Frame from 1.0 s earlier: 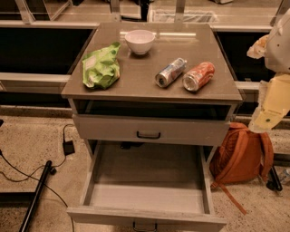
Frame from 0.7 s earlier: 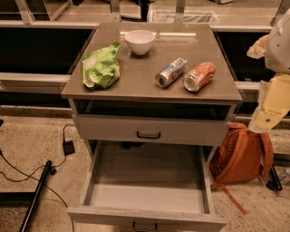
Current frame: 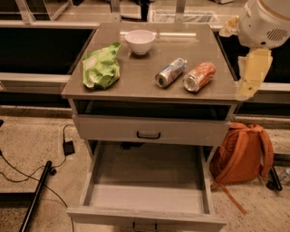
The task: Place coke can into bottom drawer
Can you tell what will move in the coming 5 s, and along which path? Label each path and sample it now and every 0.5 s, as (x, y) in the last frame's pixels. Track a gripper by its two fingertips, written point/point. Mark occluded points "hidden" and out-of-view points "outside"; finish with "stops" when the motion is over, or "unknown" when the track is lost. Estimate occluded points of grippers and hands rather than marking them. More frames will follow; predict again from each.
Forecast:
red coke can: (199, 77) (199, 77) (199, 77) (199, 76) (198, 74) (201, 78) (203, 81) (205, 87) (204, 97) (203, 125) (203, 134)
robot gripper: (220, 34)/(240, 99) (205, 42)/(227, 96) (190, 50)/(214, 92) (181, 58)/(203, 89) (185, 65)/(196, 87) (187, 69)/(196, 91) (190, 72)/(196, 94) (191, 78)/(195, 100) (191, 87)/(193, 110) (190, 116)/(191, 136) (190, 126)/(191, 144)

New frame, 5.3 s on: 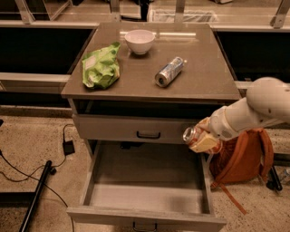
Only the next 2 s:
red coke can: (203, 140) (185, 160) (171, 176) (166, 183) (160, 189)
robot gripper: (190, 132)/(191, 150) (177, 152)/(176, 170) (166, 168)/(165, 187) (164, 170)/(164, 196) (166, 162)/(169, 203)

